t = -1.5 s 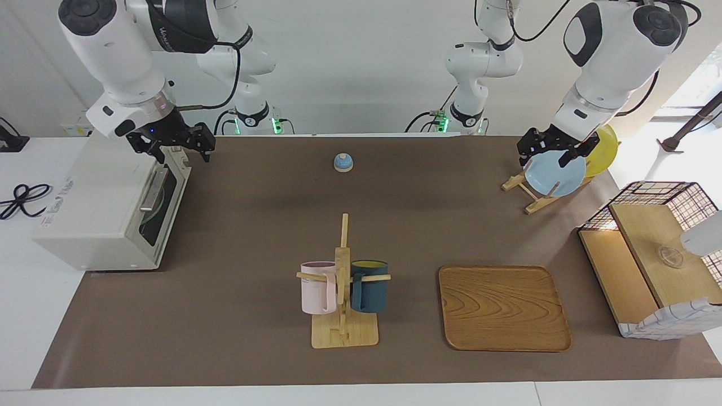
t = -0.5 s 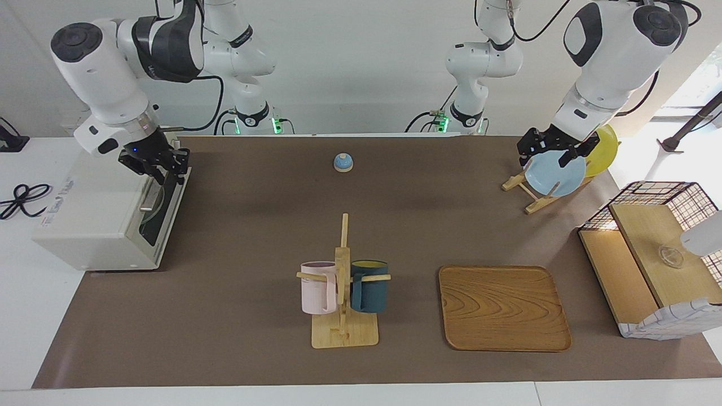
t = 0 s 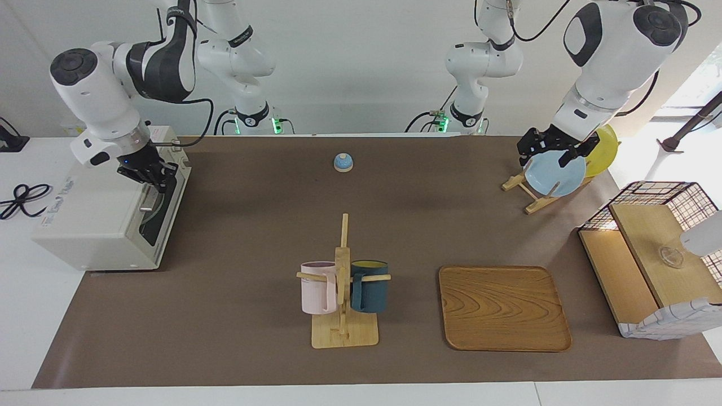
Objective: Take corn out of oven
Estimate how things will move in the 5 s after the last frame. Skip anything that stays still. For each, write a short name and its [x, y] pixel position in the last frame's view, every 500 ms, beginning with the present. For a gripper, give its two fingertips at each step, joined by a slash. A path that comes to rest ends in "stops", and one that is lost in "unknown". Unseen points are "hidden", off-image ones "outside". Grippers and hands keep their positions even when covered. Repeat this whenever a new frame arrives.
oven door with glass window: [165, 206] [165, 206] [165, 206] [169, 206] [178, 208] [189, 214] [195, 220] stops
yellow corn cob: hidden hidden hidden hidden [145, 199] [150, 199] [155, 199] [160, 200] stops
robot's right gripper: [162, 190]/[163, 190] [157, 190]/[157, 190] [154, 191]/[155, 191] [166, 193]/[166, 193] [202, 205]/[202, 205] [220, 217]/[220, 217] [227, 225]/[228, 225] [231, 229]/[232, 229] [254, 221]/[254, 221] [202, 198]/[218, 200] [185, 198]/[207, 201]

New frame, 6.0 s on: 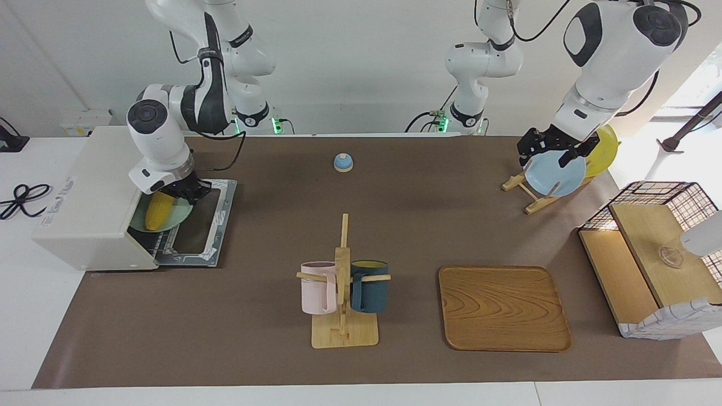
light green plate: [162, 205] [183, 207] [240, 202] [320, 204] [327, 216] [329, 222] stops
yellow corn cob: [160, 204] [178, 205] [237, 199] [319, 202] [327, 214] [331, 220] stops
robot's left gripper: [525, 163]/[561, 164] [525, 163]/[561, 164] [525, 163]/[561, 164] [525, 163]/[561, 164] [525, 163]/[561, 164] [525, 163]/[561, 164] [523, 165]/[560, 166] [472, 166]/[510, 172] [382, 185]/[416, 193] [335, 198]/[365, 207] [320, 208]/[349, 215]
robot's right gripper: [193, 203]/[193, 203] [213, 194]/[214, 194] [273, 192]/[274, 192] [353, 201]/[354, 202] [360, 218]/[361, 218] [360, 220]/[376, 221] [313, 210]/[329, 212] [258, 218]/[258, 218] [235, 226]/[235, 226] [229, 227]/[229, 227] [226, 223]/[227, 223]

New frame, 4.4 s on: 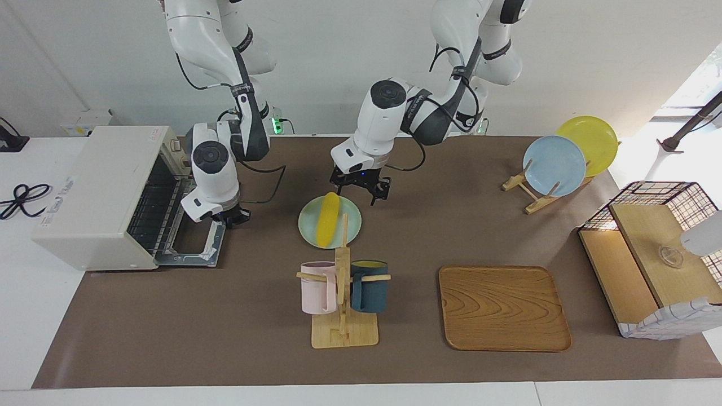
oven door with glass window: [197, 222] [196, 220] [182, 209] [168, 206] stops
yellow corn cob: [328, 220] [328, 220] [327, 221] [327, 221] [327, 222] [329, 223] [336, 229] [430, 242] [511, 272] [513, 301] [510, 318]
robot's left gripper: [340, 195]/[371, 204] [321, 207]/[350, 214] [318, 209]/[347, 216] [314, 209]/[343, 216] [312, 207]/[338, 213] [321, 213]/[341, 217] [328, 218]/[345, 221] [416, 226]/[435, 226] [504, 256]/[522, 255] [499, 303]/[517, 301] [495, 308]/[514, 306]
robot's right gripper: [229, 227]/[230, 227] [228, 226]/[228, 226] [202, 204]/[202, 204] [169, 193]/[169, 193] [159, 182]/[160, 182] [169, 166]/[180, 165] [175, 164]/[210, 159] [178, 164]/[218, 159] stops

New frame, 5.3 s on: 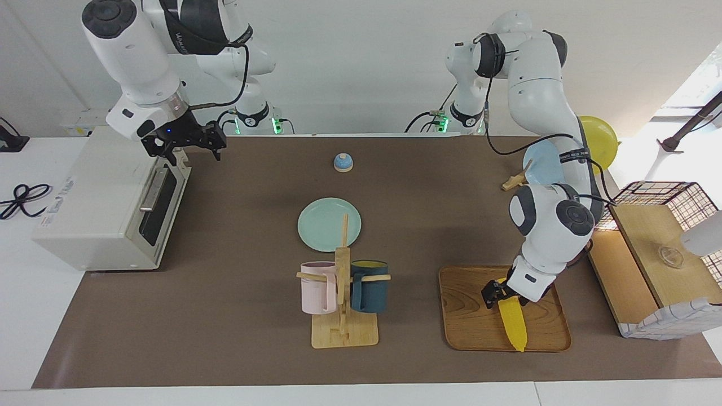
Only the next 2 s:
robot's left gripper: [491, 307]/[521, 304] [515, 277]/[548, 273] [545, 202]/[581, 198] [533, 164]/[566, 161] [529, 167]/[563, 165]

